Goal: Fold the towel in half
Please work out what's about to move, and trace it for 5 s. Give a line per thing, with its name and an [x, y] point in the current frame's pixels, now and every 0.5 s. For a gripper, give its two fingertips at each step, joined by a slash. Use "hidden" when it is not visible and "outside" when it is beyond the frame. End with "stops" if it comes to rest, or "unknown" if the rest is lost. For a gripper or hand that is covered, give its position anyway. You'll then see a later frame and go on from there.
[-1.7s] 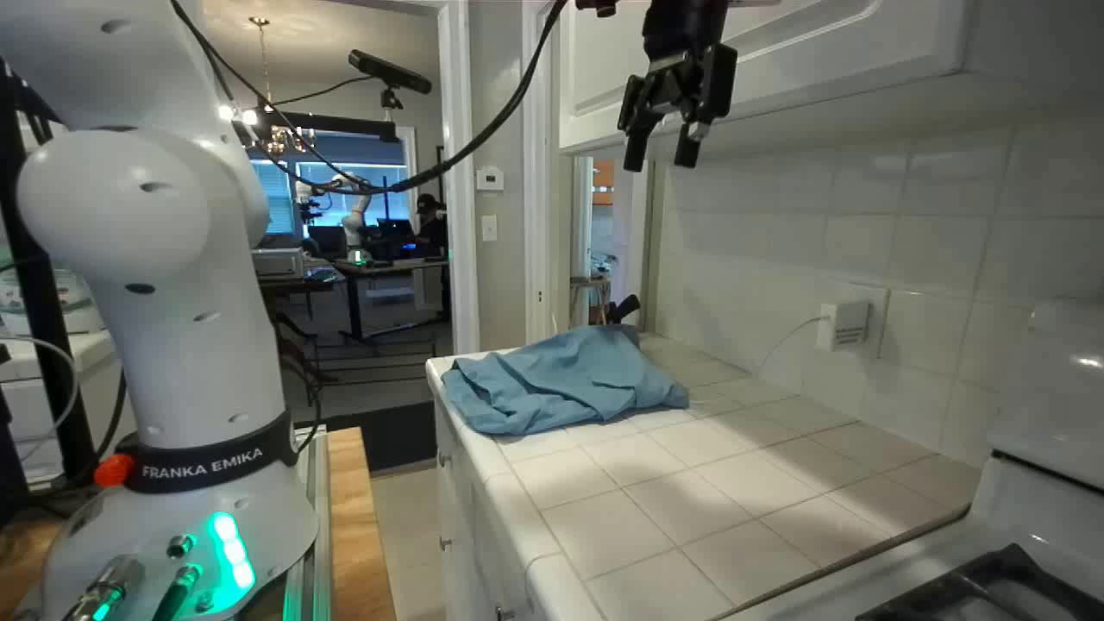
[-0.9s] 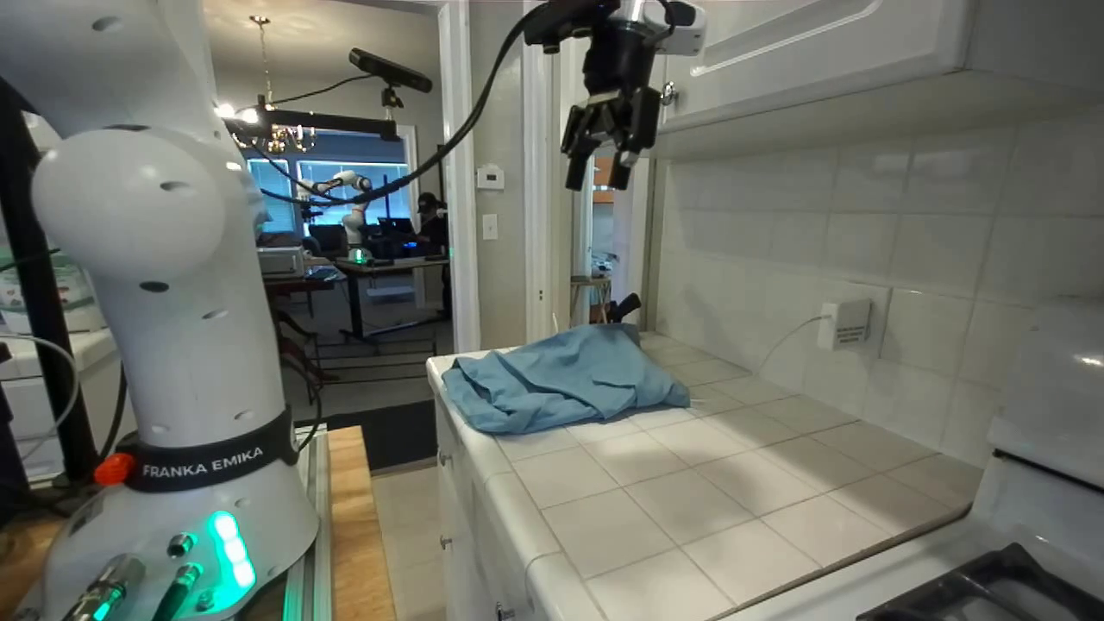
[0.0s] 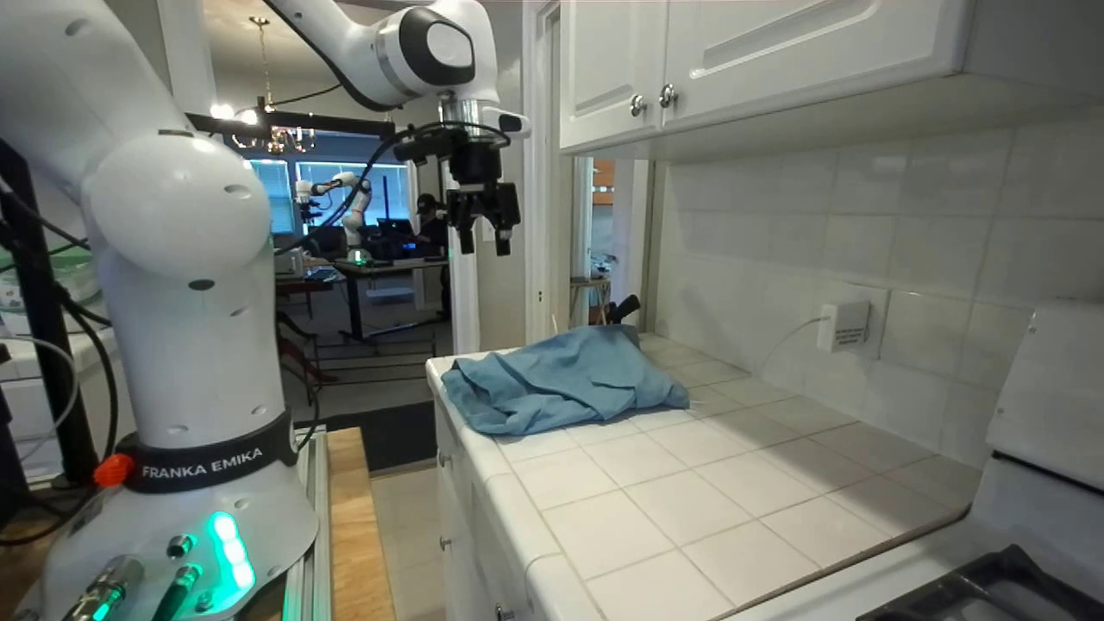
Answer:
gripper: [504, 254]/[472, 253] [503, 255]/[470, 254] [468, 276]/[437, 278] [456, 301]/[426, 305] [450, 307]/[419, 310] [439, 324]/[403, 333] [445, 323]/[409, 340] [442, 326]/[407, 343] [445, 328]/[410, 346] [449, 345]/[413, 365] [461, 356]/[427, 378]

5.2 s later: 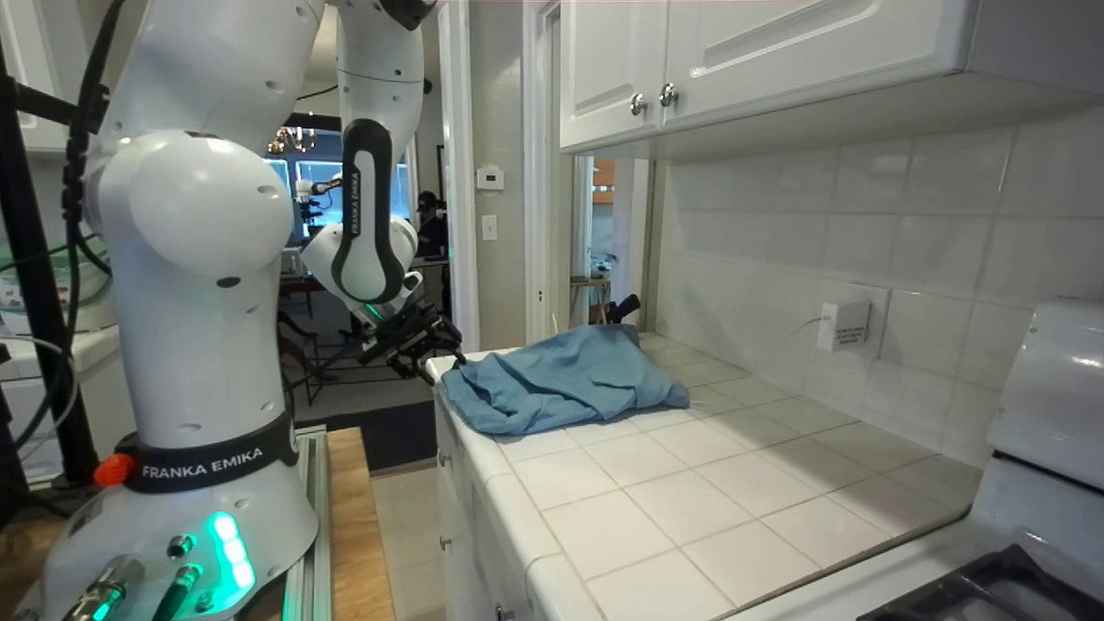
gripper: [463, 360]/[433, 381] [451, 371]/[439, 380] [457, 363]/[457, 363] [462, 361]/[456, 365] [465, 348]/[438, 360] [468, 347]/[429, 362] [464, 360]/[432, 372] [466, 370]/[438, 381] [454, 377]/[449, 380] [457, 376]/[456, 377] [483, 363]/[483, 363]

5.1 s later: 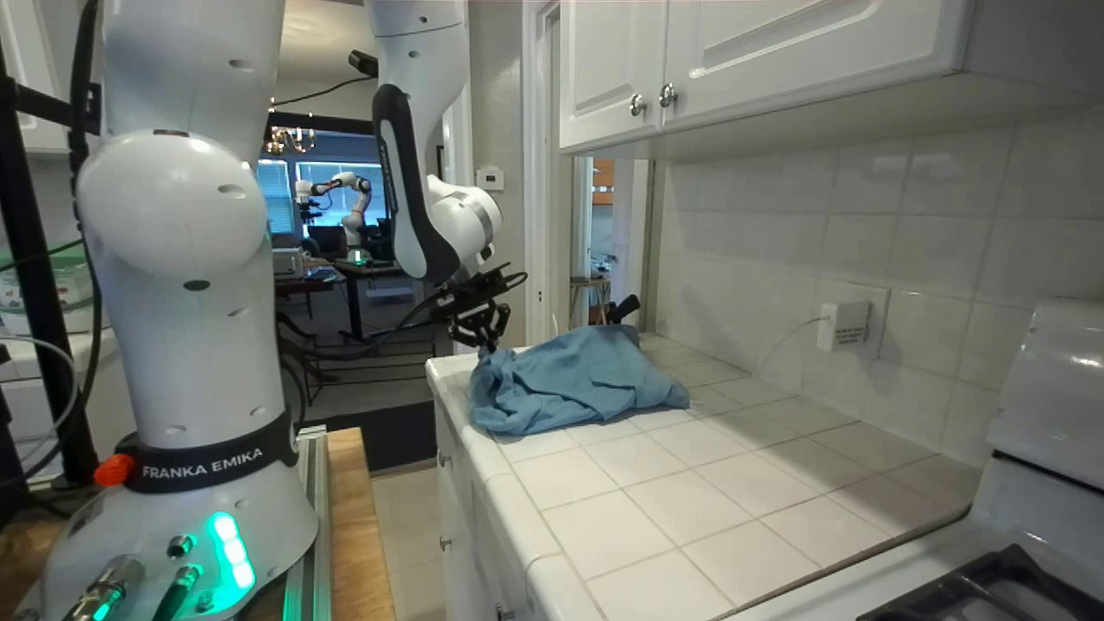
blue towel: [571, 379] [590, 371] [600, 364] [604, 359] [605, 361] [605, 364] stops
gripper: [495, 355]/[494, 355] [535, 309]/[535, 310] [574, 278]/[573, 279] [577, 277]/[576, 278] [591, 278]/[590, 278] [602, 288]/[602, 289] [610, 311]/[610, 311] [612, 326]/[611, 326] [615, 313]/[609, 326] [606, 276]/[583, 304] [580, 314]/[543, 336]

